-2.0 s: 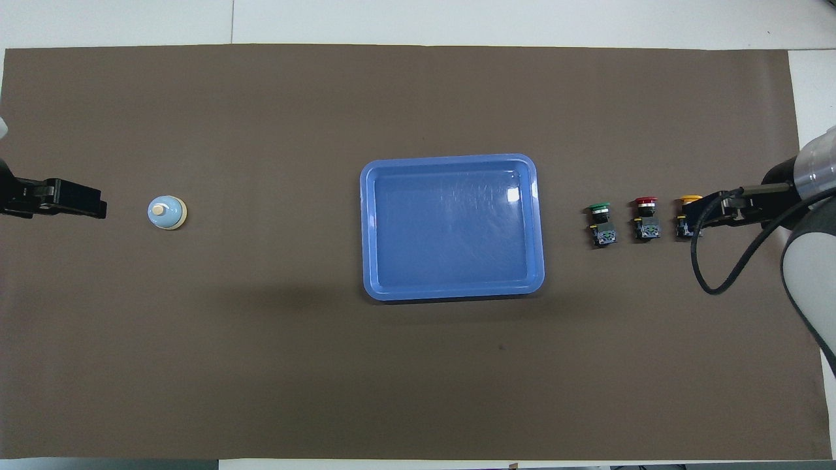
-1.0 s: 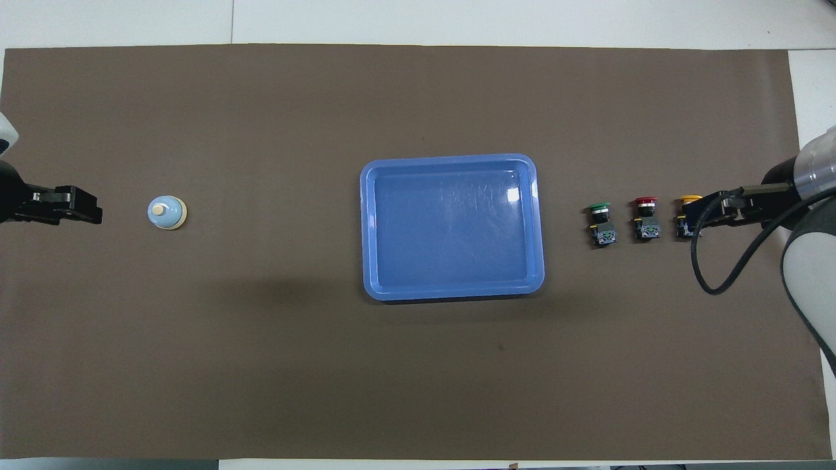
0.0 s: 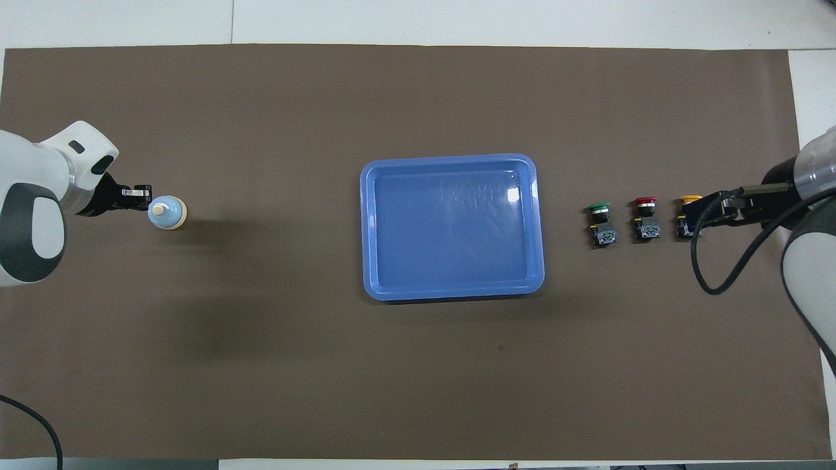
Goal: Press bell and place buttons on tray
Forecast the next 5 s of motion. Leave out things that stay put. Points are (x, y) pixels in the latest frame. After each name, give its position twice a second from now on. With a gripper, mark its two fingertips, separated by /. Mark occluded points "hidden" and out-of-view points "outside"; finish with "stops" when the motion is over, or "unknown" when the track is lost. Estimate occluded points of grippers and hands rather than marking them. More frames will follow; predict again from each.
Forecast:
robot's left gripper: (129, 198)/(128, 198) (138, 201)/(138, 201) (142, 203)/(135, 204) (121, 197)/(64, 200) (82, 228)/(11, 232) (88, 237)/(18, 240) (93, 237)/(25, 241) (94, 239)/(26, 242) (115, 237)/(47, 237) (111, 236)/(43, 236) (103, 233)/(32, 235)
robot's right gripper: (763, 220)/(693, 223) (763, 220)/(693, 223) (763, 220)/(693, 223) (763, 220)/(693, 223) (763, 220)/(693, 223) (763, 220)/(693, 223) (763, 220)/(693, 223) (763, 220)/(693, 223) (765, 232)/(696, 234) (784, 216)/(719, 219) (750, 188)/(697, 187)

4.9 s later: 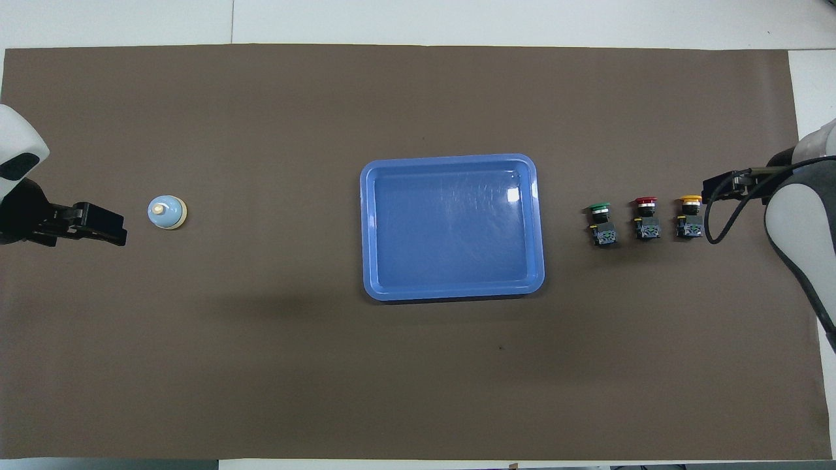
yellow push button: (690, 217) (690, 217) (690, 217) (690, 217) (689, 213) (615, 197) (528, 207) (506, 222) stops
robot's right gripper: (764, 198)/(707, 197) (730, 194)/(681, 192) (723, 213)/(677, 210) (711, 223)/(666, 221) (695, 224)/(676, 225) (653, 187)/(631, 189) (516, 218)/(495, 220) (518, 229)/(495, 230) (561, 206)/(513, 209) (640, 194)/(593, 197) (677, 213)/(630, 216)

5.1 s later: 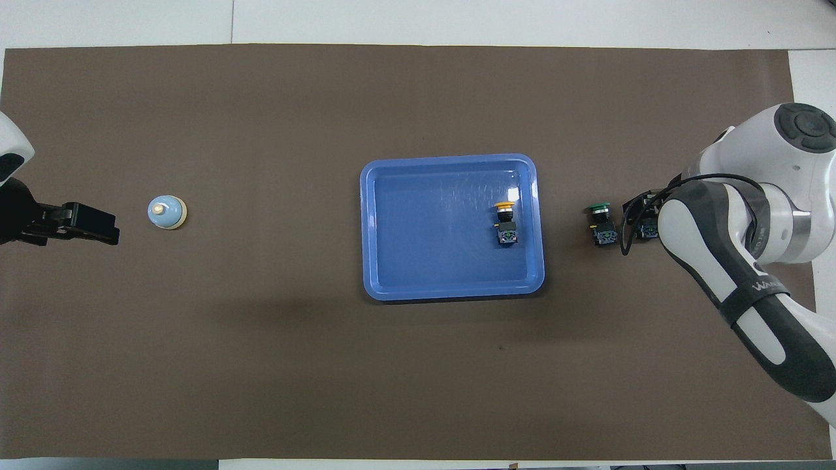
red push button: (647, 218) (647, 218) (647, 218) (645, 215) (614, 203) (531, 200) (471, 223) stops
robot's right gripper: (677, 215)/(630, 218) (673, 220)/(627, 222) (670, 220)/(631, 222) (658, 220)/(637, 221) (653, 203)/(632, 205) (538, 213)/(517, 213) (484, 229)/(463, 230) (481, 230)/(461, 231) (513, 216)/(466, 218) (614, 186)/(565, 192) (626, 207)/(580, 211)

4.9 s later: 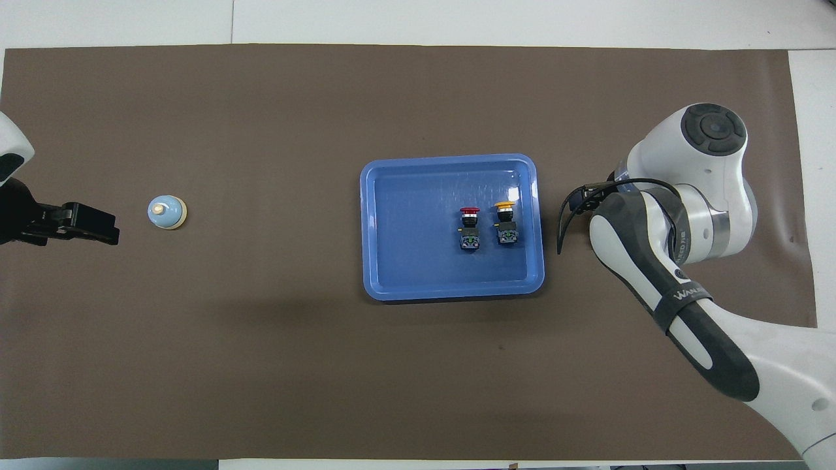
green push button: hidden (602, 225) (602, 225) (585, 212) hidden hidden hidden hidden hidden (428, 232) (428, 232)
robot's right gripper: (626, 205)/(580, 209) (631, 219)/(584, 222) (629, 226)/(588, 229) (604, 221)/(584, 223) (507, 211)/(486, 213) (439, 227)/(419, 230) (436, 229)/(417, 232) (449, 237)/(418, 241) (520, 185)/(464, 192) (660, 173)/(593, 183) (727, 204)/(657, 208)

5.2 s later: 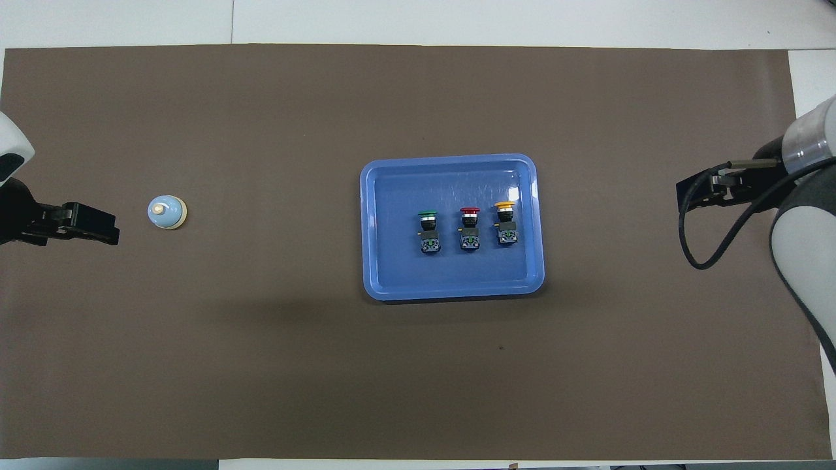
robot's left gripper: (96, 233)/(24, 235) (96, 233)/(24, 235) (96, 233)/(24, 235) (96, 233)/(24, 235) (96, 234)/(24, 235) (82, 221)/(58, 222) (106, 209)/(106, 209) (130, 200)/(129, 200) (140, 200)/(140, 200) (133, 199)/(132, 199) (104, 200)/(59, 204)

